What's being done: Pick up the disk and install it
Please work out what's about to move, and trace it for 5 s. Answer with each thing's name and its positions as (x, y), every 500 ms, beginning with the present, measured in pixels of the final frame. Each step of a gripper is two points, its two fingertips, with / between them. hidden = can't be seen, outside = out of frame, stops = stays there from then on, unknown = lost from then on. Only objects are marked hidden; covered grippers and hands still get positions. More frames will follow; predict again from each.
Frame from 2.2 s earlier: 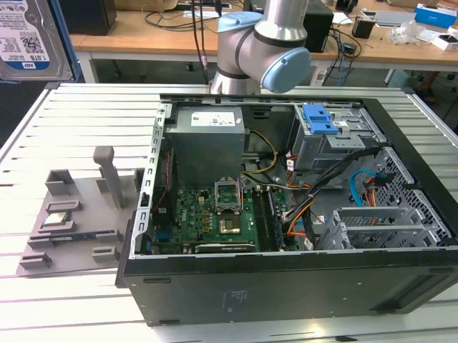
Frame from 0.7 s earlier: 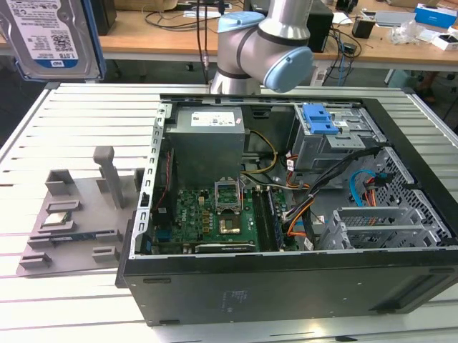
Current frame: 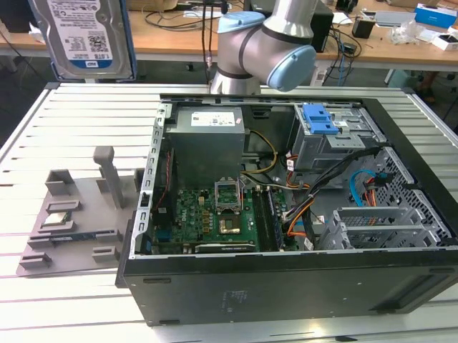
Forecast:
hard disk in blue caddy: (84, 24) (107, 24) (129, 24) (148, 25) (167, 25) (186, 25) (205, 26) (223, 26) (240, 26) (253, 26) (266, 27)
black two-finger gripper: outside outside outside outside outside outside outside (212, 4)/(213, 0) (230, 4)/(230, 0) (244, 5)/(244, 0) (259, 5)/(257, 0)

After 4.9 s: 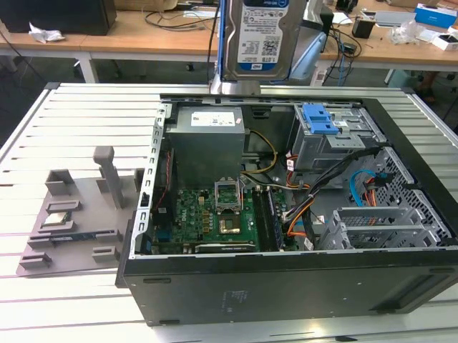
hard disk in blue caddy: (263, 26) (281, 27) (300, 28) (314, 28) (326, 29) (338, 30) (349, 30) (361, 31) (372, 31) (384, 32) (392, 32)
black two-finger gripper: (255, 5)/(253, 0) (275, 6)/(273, 0) (295, 7)/(293, 1) (311, 8)/(308, 1) (323, 9)/(320, 1) (336, 9)/(332, 2) (349, 10)/(344, 2) (361, 10)/(356, 3) (374, 11)/(368, 4) (386, 11)/(381, 4) (396, 12)/(390, 5)

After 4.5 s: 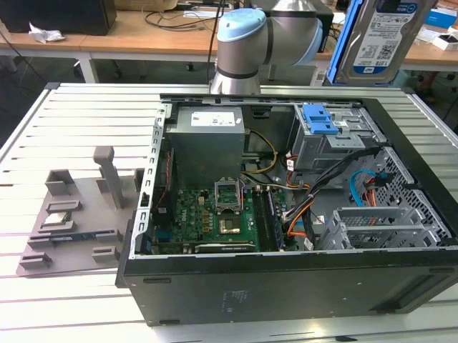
hard disk in blue caddy: (384, 32) (392, 32) (398, 32) (399, 33) (403, 38) (407, 42) (410, 45) (413, 48) (416, 51) (418, 54) (421, 57)
black two-finger gripper: (386, 11)/(381, 4) (396, 12)/(390, 5) (402, 12)/(396, 5) (403, 13)/(397, 6) (408, 17)/(401, 10) (413, 21)/(406, 13) (416, 24)/(409, 16) (419, 27)/(412, 19) (422, 30)/(415, 21) (426, 33)/(418, 24) (429, 35)/(421, 27)

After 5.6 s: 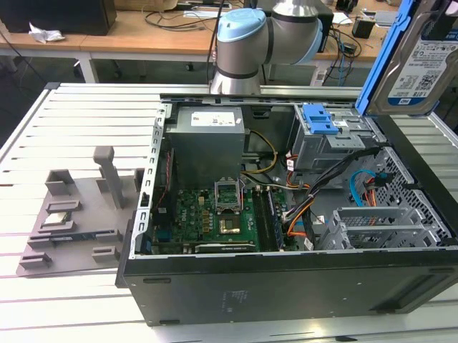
hard disk in blue caddy: (424, 61) (428, 64) (431, 68) (434, 72) (437, 76) (440, 79) (443, 83) (446, 87) (449, 92) (453, 96) (456, 101)
black two-finger gripper: (432, 39)/(424, 30) (436, 42)/(428, 33) (440, 46)/(432, 36) (444, 49)/(436, 40) (448, 52)/(439, 43) (452, 56)/(443, 46) (455, 59)/(447, 49) outside outside outside outside

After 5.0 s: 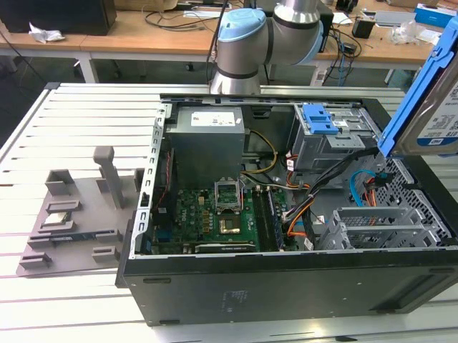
hard disk in blue caddy: (456, 101) (457, 106) (457, 111) (457, 116) (451, 121) (445, 125) (439, 129) (436, 131) (434, 133) (432, 135) (428, 140)
black two-finger gripper: outside outside outside outside outside outside (456, 111)/(448, 99) (454, 112)/(446, 101) (451, 114)/(444, 102) (448, 116)/(441, 105) (444, 123)/(436, 111)

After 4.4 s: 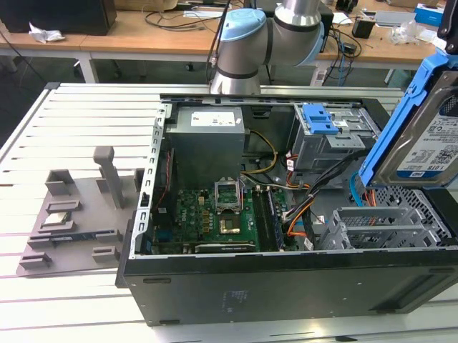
hard disk in blue caddy: (433, 134) (429, 139) (425, 144) (421, 149) (417, 155) (412, 165) (409, 171) (407, 174) (407, 175) (406, 177) (405, 179)
black two-finger gripper: (449, 115)/(442, 104) (445, 121)/(437, 110) (440, 128)/(433, 116) (436, 134)/(429, 123) (430, 142)/(423, 131) (425, 153)/(419, 141) (422, 160)/(416, 148) (420, 164)/(414, 153) (419, 165)/(413, 154) (418, 167)/(412, 155) (417, 169)/(411, 157)

